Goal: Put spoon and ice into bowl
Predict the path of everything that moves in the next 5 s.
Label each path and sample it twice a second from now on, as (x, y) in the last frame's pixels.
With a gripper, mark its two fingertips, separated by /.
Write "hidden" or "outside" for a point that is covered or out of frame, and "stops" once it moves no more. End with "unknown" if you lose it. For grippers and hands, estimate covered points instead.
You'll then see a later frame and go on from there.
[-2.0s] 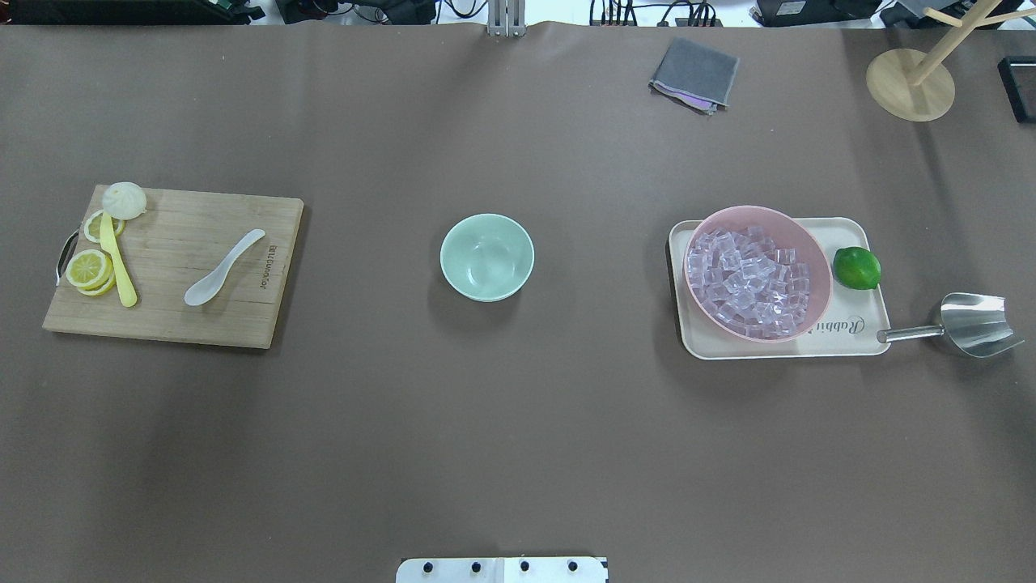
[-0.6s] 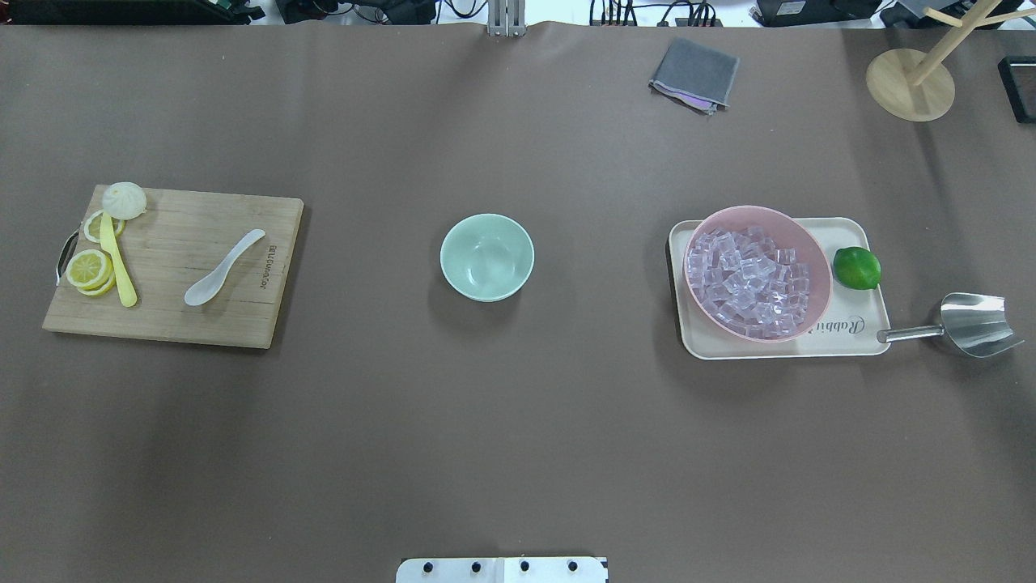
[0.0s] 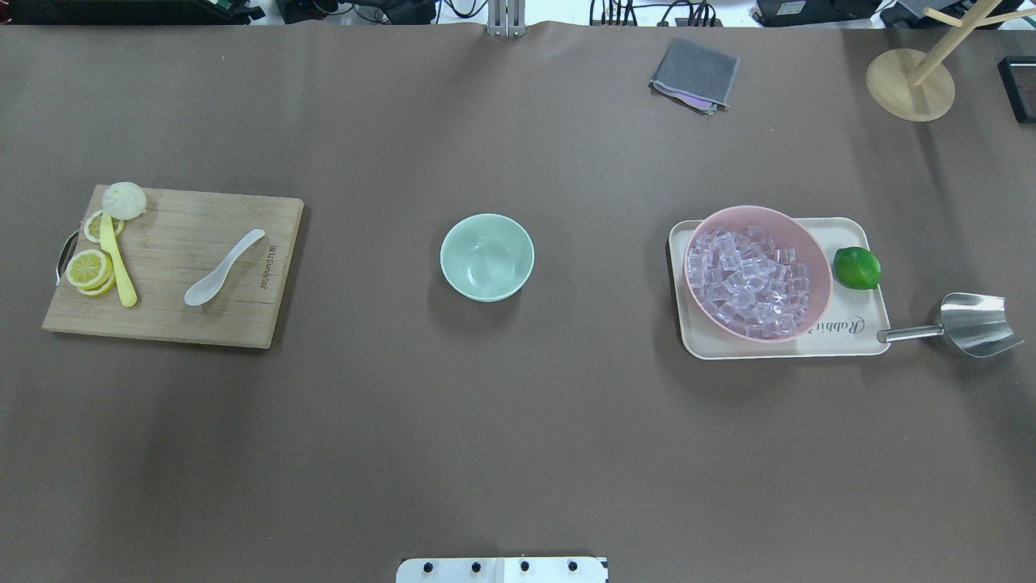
white ceramic spoon: (222, 270) (222, 270) (222, 270) (222, 270) (222, 270) (222, 270) (222, 270) (222, 270) (220, 274) (219, 279) (222, 243)
robot's left gripper: outside outside outside (144, 157)/(192, 179) (221, 199)/(266, 227) (225, 210)/(264, 235) (229, 228)/(257, 246) (224, 238)/(250, 255) (231, 253)/(252, 267) (234, 263)/(241, 267) (238, 226)/(246, 230)
robot's right gripper: outside outside outside outside outside outside outside outside outside outside (976, 168)/(1032, 156)

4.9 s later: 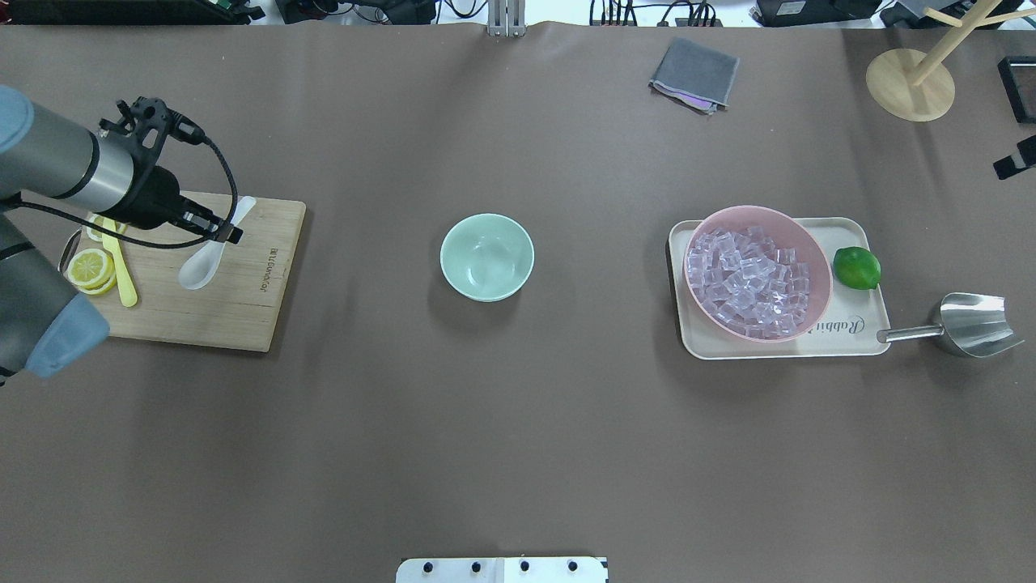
white ceramic spoon: (214, 246) (271, 223) (335, 225) (366, 225) (400, 234) (410, 237) (412, 239) (413, 240) (427, 242) (461, 243) (496, 244)
clear ice cube: (749, 267) (749, 267) (749, 267) (749, 267) (749, 267) (749, 267) (749, 267) hidden (747, 260) (742, 243) (737, 226)
robot's left gripper: (232, 233)/(239, 237) (287, 202)/(296, 205) (349, 208)/(358, 210) (375, 210)/(384, 212) (410, 219)/(419, 221) (420, 223)/(429, 224) (421, 224)/(430, 226) (422, 226)/(431, 227) (422, 226)/(431, 228) (444, 232)/(453, 233) (504, 229)/(513, 231)
robot's right gripper: (996, 170)/outside (845, 174)/(908, 160) (776, 214)/(837, 205) (746, 249)/(806, 242) (738, 254)/(794, 249) (740, 259)/(793, 255) (732, 269)/(786, 264) (729, 273)/(775, 269) (739, 271)/(757, 269) (740, 254)/(758, 252) (729, 224)/(747, 223)

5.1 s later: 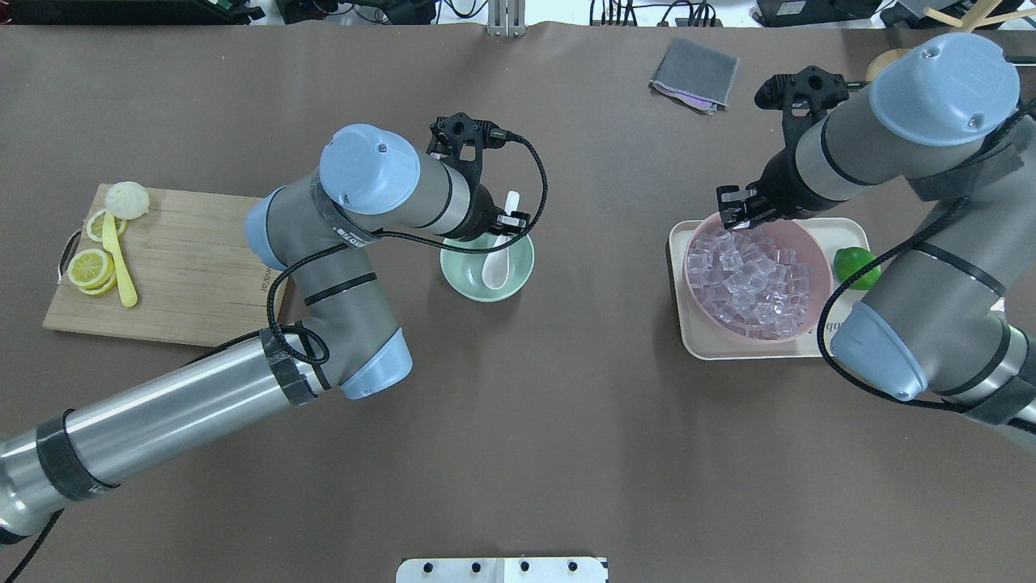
white ceramic spoon: (500, 245) (489, 232) (472, 224) (484, 245) (486, 246) (486, 246) (487, 247) (497, 251) stops
clear ice cube: (736, 223) (717, 210) (692, 204) (664, 192) (602, 167) hidden hidden (473, 279) stops
robot's left gripper: (505, 228)/(514, 229) (495, 213)/(504, 215) (477, 207)/(486, 209) (472, 198)/(495, 202) (305, 131)/(355, 137) (168, 118)/(213, 130) (163, 119)/(209, 131) (163, 116)/(208, 128) (111, 95)/(162, 101) outside/(39, 57) outside
robot's right gripper: (726, 221)/(744, 221) (702, 207)/(721, 206) (678, 202)/(697, 202) (655, 190)/(674, 189) (583, 162)/(602, 162) (506, 173)/(524, 176) (473, 207)/(491, 210) (451, 210)/(503, 220) (572, 176)/(639, 185) (838, 191)/(909, 183) (957, 177)/(1027, 172)

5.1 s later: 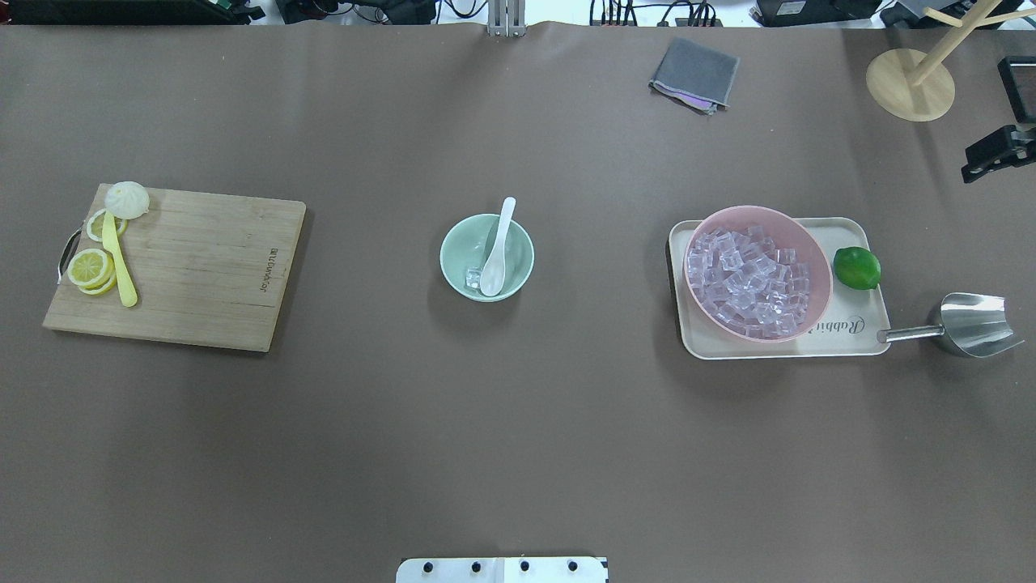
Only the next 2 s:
robot's right gripper: (966, 178)/outside outside outside outside outside

